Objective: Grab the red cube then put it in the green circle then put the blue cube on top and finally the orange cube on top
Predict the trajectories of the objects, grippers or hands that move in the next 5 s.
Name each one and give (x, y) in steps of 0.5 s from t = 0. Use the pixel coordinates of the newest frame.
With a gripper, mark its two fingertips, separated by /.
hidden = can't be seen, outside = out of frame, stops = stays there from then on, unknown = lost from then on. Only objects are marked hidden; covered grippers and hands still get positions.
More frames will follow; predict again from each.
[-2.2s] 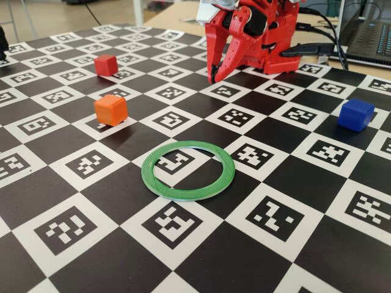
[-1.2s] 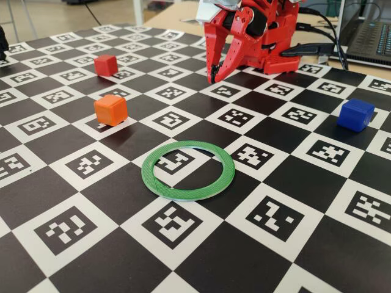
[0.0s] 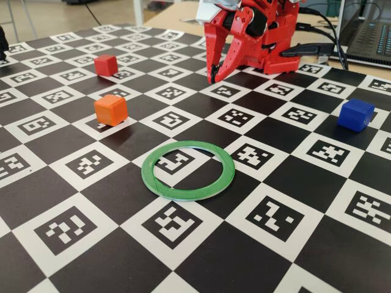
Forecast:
red robot gripper: (216, 81)/(211, 83) (216, 81)/(211, 83) (216, 81)/(211, 83) (213, 60)/(208, 62) outside outside outside outside (77, 22)/(120, 17) (80, 38)/(121, 31) (83, 54)/(122, 46)

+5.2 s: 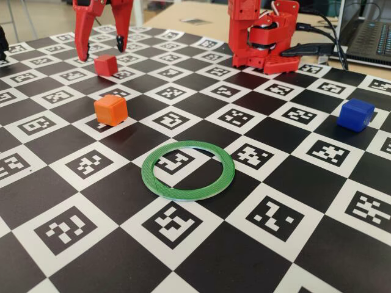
red cube: (106, 65) (106, 65) (106, 65) (106, 65) (106, 65) (106, 65) (107, 65) (111, 63) (120, 38) hidden (210, 41)
red robot gripper: (84, 61)/(122, 52) (83, 66)/(120, 57) (81, 72)/(118, 61) (82, 76)/(117, 64) (85, 78)/(117, 65) (87, 80)/(116, 65) (96, 78)/(116, 66) (105, 74)/(120, 64) (113, 49)/(129, 40) outside (191, 59)/(225, 49)

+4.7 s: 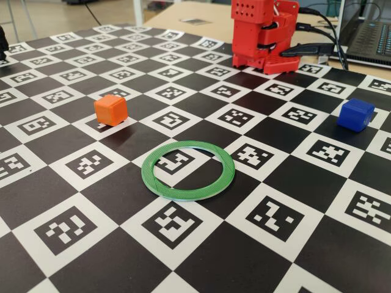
red cube: hidden (210, 41) (222, 98) (192, 122) (192, 127) (193, 139) (190, 143) (187, 147) (185, 151) (185, 154) (185, 154)
red robot gripper: outside (191, 59)/(225, 49) (205, 121)/(236, 105) (176, 146)/(208, 128) (177, 151)/(208, 132) (178, 162)/(208, 143) (176, 167)/(204, 147) (175, 171)/(201, 151) (173, 174)/(200, 154) stops

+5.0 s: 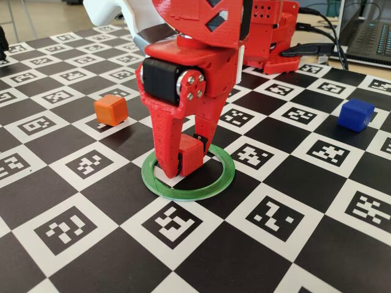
red robot gripper: (172, 177)/(199, 156) (164, 181)/(200, 157) (151, 136)/(199, 119) (138, 90)/(198, 80) (137, 42)/(202, 40) (162, 7)/(219, 9) (233, 26)/(274, 20) (321, 33)/(343, 27) (373, 57)/(390, 47) (381, 75)/(390, 62) (377, 94)/(390, 79)

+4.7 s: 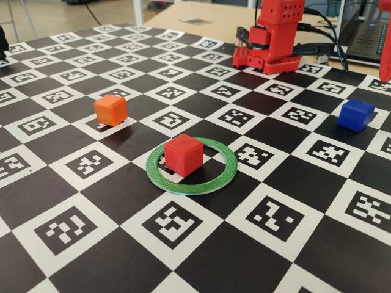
blue cube: (356, 115) (356, 115) (356, 115) (356, 115) (356, 115) (356, 115) (356, 115) (356, 115) (356, 115) (350, 112) (339, 100)
red robot gripper: (384, 82)/(390, 68) (372, 101)/(390, 85) (358, 117)/(375, 100) (349, 131)/(366, 112) (343, 137)/(363, 116) (342, 135)/(364, 116) (341, 134)/(365, 116) (337, 135)/(364, 116) (334, 136)/(362, 116) (337, 132)/(356, 113) (333, 119)/(345, 103)

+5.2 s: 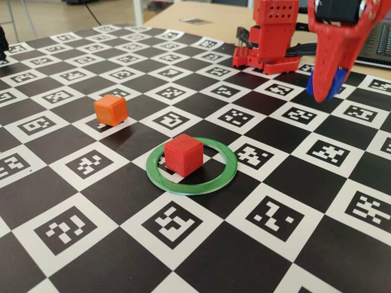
blue cube: (326, 82) (296, 27) (272, 14) (223, 42) (195, 80) (178, 98) (176, 103) (176, 112) (178, 115) (180, 118) (183, 122)
red robot gripper: (320, 101)/(333, 87) (296, 48)/(299, 37) (269, 35)/(276, 24) (212, 65)/(236, 52) (181, 104)/(211, 88) (162, 123)/(194, 106) (160, 128)/(191, 110) (161, 137)/(192, 118) (164, 140)/(195, 121) (166, 143)/(196, 124) (169, 147)/(199, 128)

